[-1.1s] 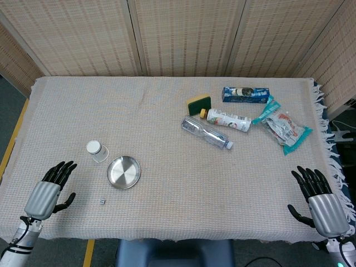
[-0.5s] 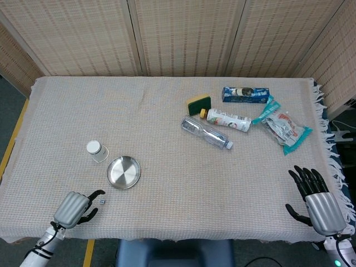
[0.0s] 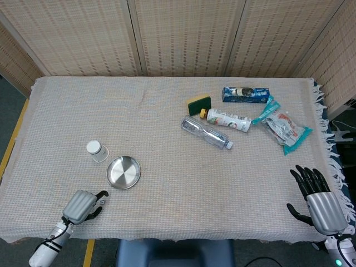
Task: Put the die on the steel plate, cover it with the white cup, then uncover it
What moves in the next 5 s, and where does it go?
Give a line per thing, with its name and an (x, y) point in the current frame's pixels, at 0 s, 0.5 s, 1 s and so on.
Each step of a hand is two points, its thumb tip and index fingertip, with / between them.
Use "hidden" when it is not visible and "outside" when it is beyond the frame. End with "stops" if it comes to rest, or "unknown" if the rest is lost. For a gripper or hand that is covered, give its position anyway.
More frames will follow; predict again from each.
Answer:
small white die: (102, 201) (102, 201) (102, 202) (104, 195) (111, 181) (121, 173) (127, 172) stops
left robot hand: (101, 207)/(107, 195) (101, 206)/(105, 197) (102, 206)/(105, 199) (104, 199)/(107, 192) (111, 185)/(113, 178) (120, 176)/(123, 168) (116, 173)/(121, 157) (100, 167)/(105, 142) (98, 161)/(102, 138) (100, 158)/(105, 141) (99, 155)/(102, 147)

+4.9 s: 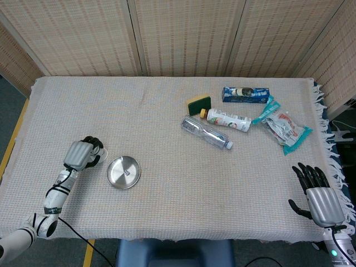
small white die: (127, 172) (127, 172) (127, 172) hidden hidden hidden hidden hidden hidden (114, 168) (114, 168)
white paper cup: (97, 152) (96, 152) (113, 164) (120, 170) (114, 168) (116, 168) (116, 165) (114, 165) (114, 168) (101, 171) (86, 174)
left robot hand: (99, 156)/(102, 147) (98, 154)/(102, 147) (115, 169)/(119, 161) (124, 178)/(130, 169) (117, 173)/(122, 163) (120, 174)/(125, 166) (118, 169)/(123, 161) (116, 169)/(121, 160) (119, 174)/(124, 166) (105, 175)/(109, 167) (88, 178)/(92, 166)

